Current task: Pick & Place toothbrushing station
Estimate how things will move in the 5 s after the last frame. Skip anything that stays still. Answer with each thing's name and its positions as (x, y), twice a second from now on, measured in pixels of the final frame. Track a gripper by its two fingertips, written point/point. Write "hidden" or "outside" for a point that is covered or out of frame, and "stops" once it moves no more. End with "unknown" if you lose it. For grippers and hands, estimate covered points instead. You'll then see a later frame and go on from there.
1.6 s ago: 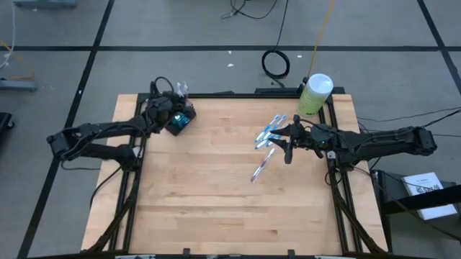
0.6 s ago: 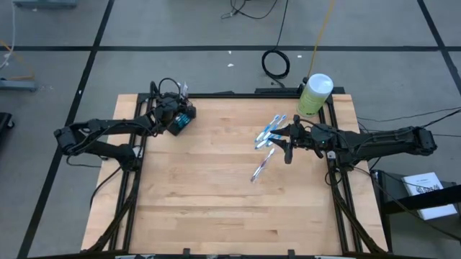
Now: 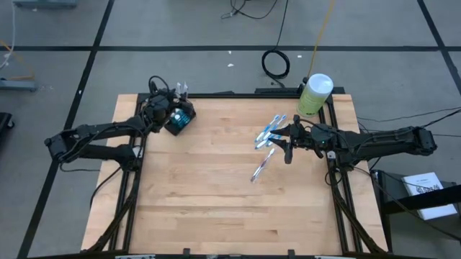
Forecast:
purple and white toothbrush: (262, 165) (262, 165) (262, 165) (262, 165) (262, 165) (262, 165) (262, 165) (262, 165) hidden (277, 156) (276, 156)
robot's left gripper: (176, 89)/(186, 92) (172, 81)/(183, 84) (204, 110)/(209, 119) (227, 132)/(231, 144) (223, 123)/(228, 134) stops
robot's right gripper: (269, 138)/(271, 132) (269, 138)/(271, 132) (269, 138)/(270, 132) (267, 154)/(267, 148) (257, 167)/(259, 162) (261, 182)/(261, 177) (253, 176)/(253, 172) (254, 179)/(254, 176) (278, 196)/(279, 194) (281, 172)/(282, 171) (279, 155)/(280, 153)

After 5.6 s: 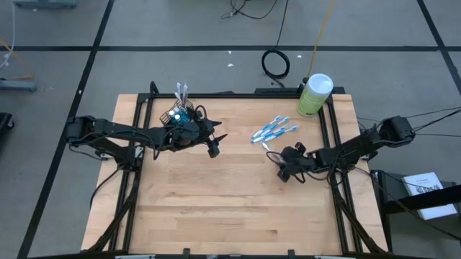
purple and white toothbrush: (275, 156) (271, 149) (267, 143) (263, 136) (260, 136) (258, 137) (257, 137) (241, 129) (217, 116) (201, 109) (186, 101)
robot's left gripper: (222, 123)/(227, 133) (222, 123)/(227, 133) (222, 122)/(228, 133) (232, 122)/(236, 133) (248, 129)/(249, 141) (262, 130)/(263, 142) (263, 135)/(264, 138) (255, 129)/(255, 129) (214, 105)/(215, 105) (185, 88)/(186, 88) (183, 88)/(183, 88)
robot's right gripper: (276, 163)/(280, 157) (278, 160)/(278, 159) (261, 156)/(261, 155) (263, 140)/(263, 139) (261, 141)/(262, 140) (260, 142)/(260, 141) (260, 142)/(260, 141) (258, 145)/(259, 140) (257, 145)/(259, 137) (257, 141)/(259, 133) (257, 141)/(259, 134)

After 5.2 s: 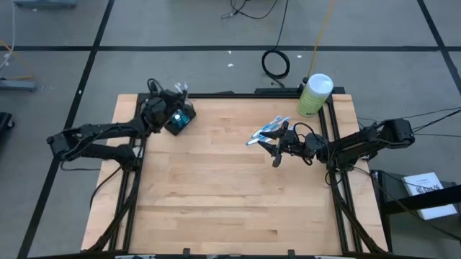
blue and white toothbrush: (280, 134) (280, 134) (280, 134) (280, 134) (280, 134) (280, 134) (279, 134) hidden (287, 157) (294, 160) (295, 161)
blue and white toothbrush: (264, 137) (264, 137) (264, 137) (264, 137) (264, 137) (264, 137) (264, 137) (259, 158) (266, 173) (275, 173) (275, 173)
robot's left gripper: (186, 90)/(187, 91) (191, 97)/(192, 97) (192, 98)/(194, 100) (188, 95)/(195, 97) (184, 89)/(193, 94) (188, 97)/(194, 105) (189, 98)/(195, 105) stops
robot's right gripper: (257, 141)/(259, 134) (257, 141)/(259, 134) (257, 141)/(259, 134) (257, 141)/(259, 134) (257, 141)/(260, 135) (274, 127)/(279, 124) (272, 128)/(277, 123) (265, 153)/(268, 149) (277, 170)/(280, 165) (296, 154)/(302, 150) (293, 157)/(299, 154)

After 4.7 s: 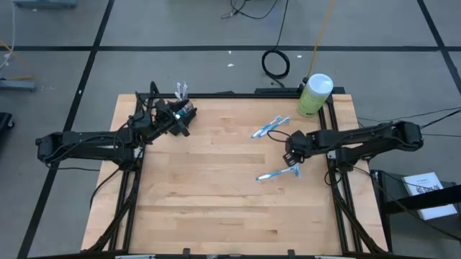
blue and white toothbrush: (295, 160) (295, 161) (279, 150) (256, 139) (255, 139) (254, 140) (254, 140) (254, 140) (254, 140) (241, 130) (198, 113)
blue and white toothbrush: (275, 173) (275, 173) (265, 175) (248, 184) stops
robot's left gripper: (189, 100)/(197, 108) (189, 100)/(197, 108) (189, 100)/(197, 108) (200, 108)/(205, 117) (224, 121)/(228, 131) (250, 130)/(252, 142) (254, 132)/(256, 144) (255, 133)/(257, 142) (256, 136)/(256, 138) (251, 133)/(251, 133) (206, 111)/(206, 112)
robot's right gripper: (295, 153)/(301, 150) (293, 156)/(299, 153) (273, 148)/(273, 148) (253, 139)/(253, 138) (252, 139)/(253, 138) (252, 141)/(252, 140) (252, 141)/(252, 140) (252, 141)/(252, 140) (252, 141)/(252, 140) (252, 144)/(253, 138) (256, 144)/(257, 136)

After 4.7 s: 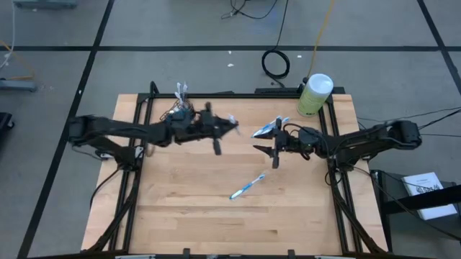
blue and white toothbrush: (235, 124) (174, 106) (158, 109) (157, 110) (161, 115) stops
robot's left gripper: (239, 123)/(239, 124) (179, 101)/(180, 101) (157, 100)/(158, 100) (156, 103)/(156, 103) (161, 109)/(161, 109) (161, 111)/(163, 111) (158, 108)/(166, 109) (158, 108)/(166, 109) (150, 103)/(159, 103) (144, 103)/(152, 102) (155, 102)/(163, 104)

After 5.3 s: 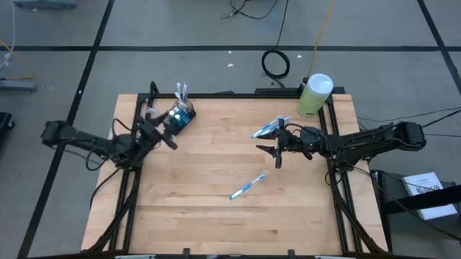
blue and white toothbrush: (247, 186) (247, 186) (247, 186) (247, 186) (247, 185) (247, 181) (249, 179) (249, 180) (270, 173) (273, 165) (276, 157)
robot's left gripper: (170, 113)/(177, 118) (210, 152)/(212, 161) (233, 184)/(232, 193) (233, 175)/(232, 184) (234, 166)/(234, 175) (233, 164)/(233, 173) (234, 162)/(234, 171) stops
robot's right gripper: (256, 145)/(257, 137) (256, 145)/(257, 138) (256, 144)/(257, 137) (259, 173)/(259, 165) (257, 193)/(255, 186) (255, 162)/(258, 156) (245, 174)/(245, 167) (247, 193)/(247, 186) (269, 188)/(270, 181) (265, 165)/(267, 159) (260, 155)/(263, 149)

